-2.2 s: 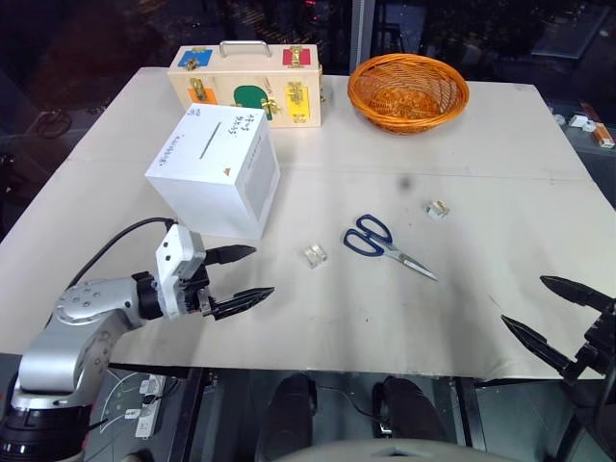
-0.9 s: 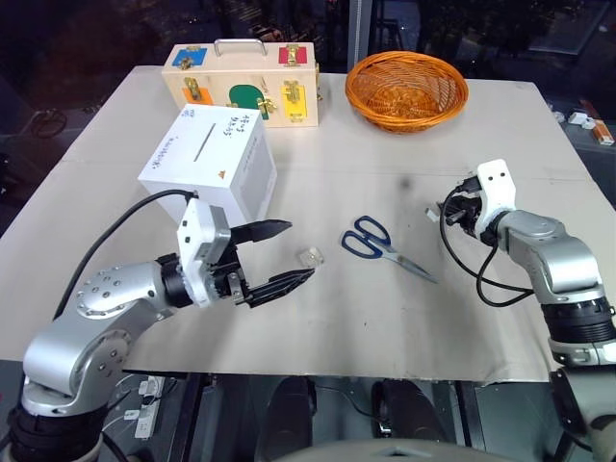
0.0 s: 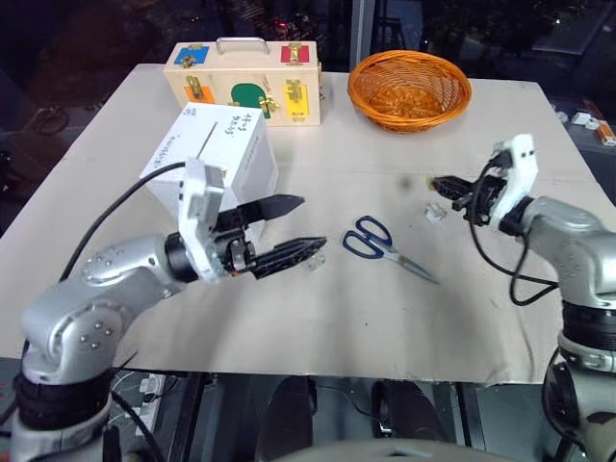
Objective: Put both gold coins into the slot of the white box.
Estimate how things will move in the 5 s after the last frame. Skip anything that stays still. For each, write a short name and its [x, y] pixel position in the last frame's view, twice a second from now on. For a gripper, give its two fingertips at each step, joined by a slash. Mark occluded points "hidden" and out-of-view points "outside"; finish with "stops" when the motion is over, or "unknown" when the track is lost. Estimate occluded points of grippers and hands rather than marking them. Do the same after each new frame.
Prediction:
gold coin: [433, 183] [405, 172] [395, 169] [389, 173] [383, 175] [370, 174] [334, 158] [207, 83] [200, 121] [198, 136] hidden
left gripper: [305, 199]/[327, 240] [365, 160]/[372, 173] [378, 165]/[380, 173] [380, 167]/[381, 174] [377, 168]/[377, 175] [364, 168]/[365, 175] [329, 154]/[332, 161] [211, 83]/[210, 88] [200, 117]/[200, 122] [198, 133]/[198, 138] [214, 119]/[217, 124]
right gripper: [435, 179]/[432, 184] [411, 163]/[407, 169] [403, 159]/[397, 165] [397, 163]/[391, 169] [392, 164]/[386, 172] [384, 157]/[377, 171] [378, 151]/[368, 177] [381, 146]/[363, 209] [374, 149]/[357, 209] [379, 141]/[359, 204] [376, 139]/[357, 203]

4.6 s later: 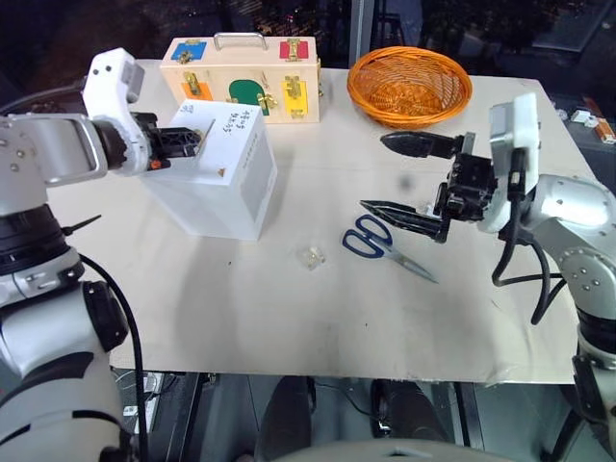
gold coin: [313, 254] [313, 254] [313, 254] [313, 254] [312, 252] [316, 242] [320, 231] [321, 226] [303, 199] [185, 104] [185, 121]
left gripper: [199, 136]/[199, 142] [218, 115]/[221, 119] [220, 185]/[231, 205] [220, 240]/[237, 273] [221, 245]/[237, 279] [261, 235]/[270, 259] [301, 225]/[304, 239] [318, 222]/[320, 232] [296, 197]/[300, 202] [185, 103]/[185, 109] [185, 119]/[184, 124]
right gripper: [380, 139]/[360, 202] [375, 139]/[356, 203] [342, 195]/[328, 231] [314, 241]/[303, 255] [314, 249]/[311, 254] [320, 238]/[317, 245] [326, 228]/[322, 236] [327, 224]/[322, 232] [334, 209]/[330, 246] [379, 126]/[362, 187] [391, 98]/[370, 168]

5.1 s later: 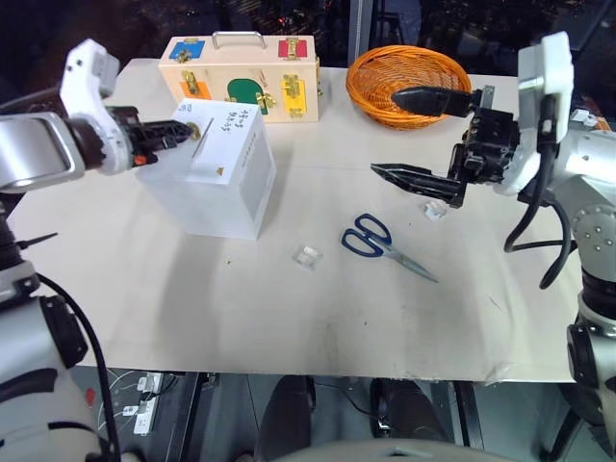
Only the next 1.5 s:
left gripper: [192, 128]/[191, 133] [196, 137]/[195, 142] [205, 68]/[210, 73] [288, 232]/[304, 256]
right gripper: [391, 96]/[371, 167] [390, 111]/[371, 180] [401, 120]/[380, 185] [474, 207]/[447, 252]

